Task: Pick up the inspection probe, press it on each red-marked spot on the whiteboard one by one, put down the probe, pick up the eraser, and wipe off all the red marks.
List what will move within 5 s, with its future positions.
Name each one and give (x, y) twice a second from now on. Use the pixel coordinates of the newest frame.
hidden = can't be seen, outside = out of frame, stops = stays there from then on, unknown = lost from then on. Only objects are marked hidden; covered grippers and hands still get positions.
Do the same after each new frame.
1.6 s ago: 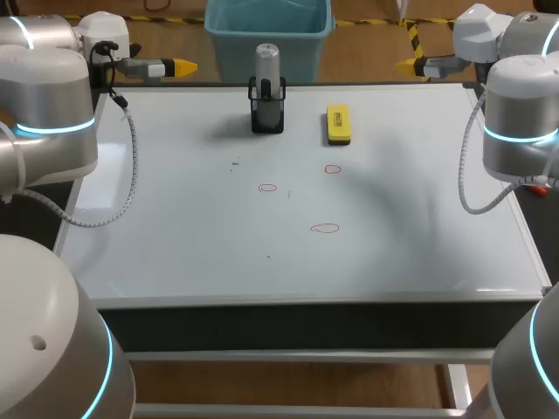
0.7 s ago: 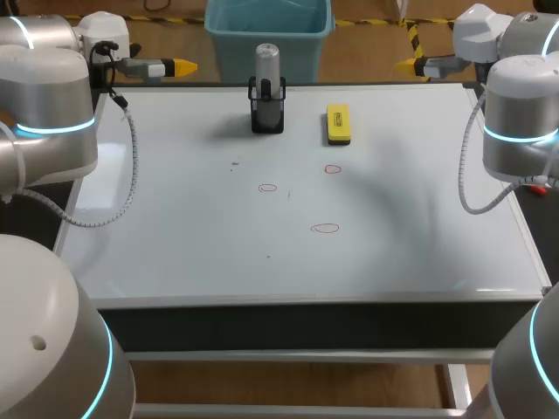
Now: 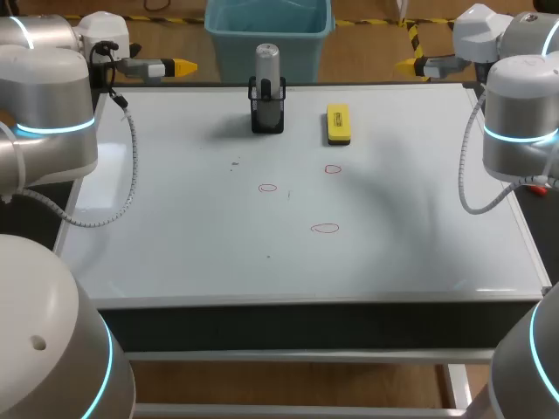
robot's left gripper: (165, 56) (165, 56) (165, 56) (188, 56) (219, 55) (242, 52) (265, 53) (277, 58) (283, 60) (282, 62) (284, 66)

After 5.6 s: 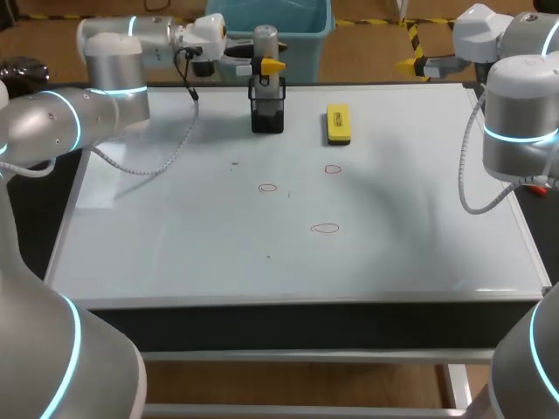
silver cylindrical inspection probe: (266, 71) (262, 49) (239, 57) (217, 65) (206, 84) (192, 97) (188, 100) stops
robot's left gripper: (280, 54) (275, 31) (255, 28) (230, 48) (218, 67) (202, 78) (197, 79) stops
robot's right gripper: (423, 47) (423, 47) (423, 47) (423, 47) (423, 47) (423, 47) (423, 47) (402, 53) (362, 65) (357, 71) (361, 91)

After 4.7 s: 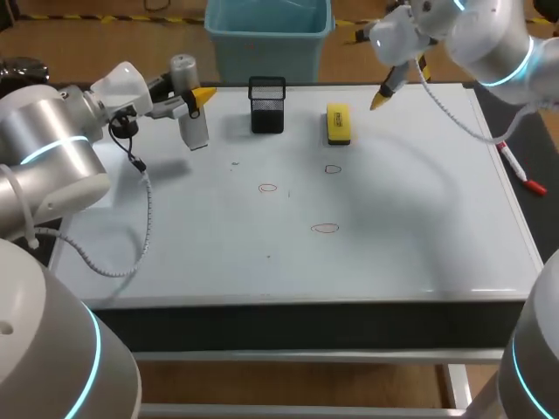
yellow whiteboard eraser: (339, 124) (339, 124) (339, 124) (339, 124) (339, 124) (339, 124) (339, 124) (343, 121) (373, 110) (399, 106) (411, 111)
robot's right gripper: (358, 76) (361, 98) (351, 111) (346, 116) (340, 120) (341, 122) (343, 124) (343, 121) (371, 105) (403, 109) (413, 112)

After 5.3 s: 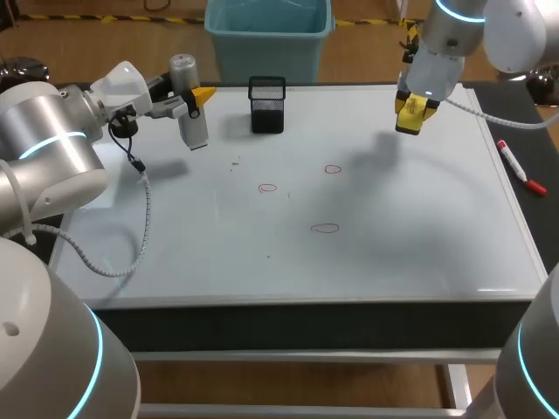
silver cylindrical inspection probe: (190, 101) (192, 101) (220, 114) (239, 123) (258, 132) (267, 143) (269, 145) (270, 148) (270, 149) (264, 143) (246, 128)
robot's left gripper: (198, 80) (202, 80) (231, 97) (260, 106) (271, 114) (282, 125) (283, 130) (283, 131) (284, 134) (286, 133) (274, 114)

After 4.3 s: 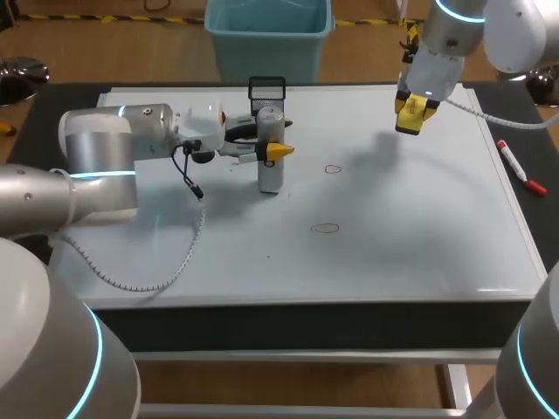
silver cylindrical inspection probe: (271, 149) (253, 134) (235, 119) (207, 104) (196, 98) stops
yellow whiteboard eraser: (412, 113) (412, 113) (412, 113) (412, 113) (412, 113) (393, 119) (344, 145) (290, 176) (275, 184) stops
robot's left gripper: (285, 134) (282, 122) (252, 101) (217, 85) (206, 78) stops
robot's right gripper: (413, 112) (413, 112) (413, 112) (413, 112) (413, 112) (399, 116) (337, 157) (289, 180) (268, 183) (266, 186) (273, 188)

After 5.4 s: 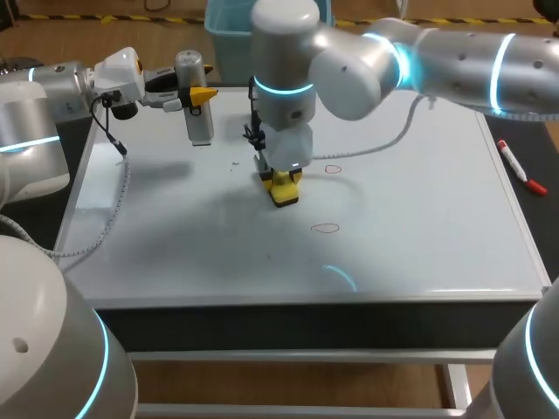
silver cylindrical inspection probe: (195, 97) (195, 97) (195, 97) (195, 97) (195, 97) (210, 100) (229, 105) (258, 109) (304, 114) (332, 118) (340, 121)
yellow whiteboard eraser: (281, 184) (296, 178) (337, 134) (388, 119) (418, 115) (425, 115) (428, 116) stops
robot's left gripper: (206, 78) (206, 78) (206, 78) (206, 78) (206, 78) (206, 78) (212, 80) (271, 89) (322, 94) (347, 101) (355, 103)
robot's right gripper: (283, 185) (297, 178) (336, 131) (391, 119) (420, 116) (429, 119) stops

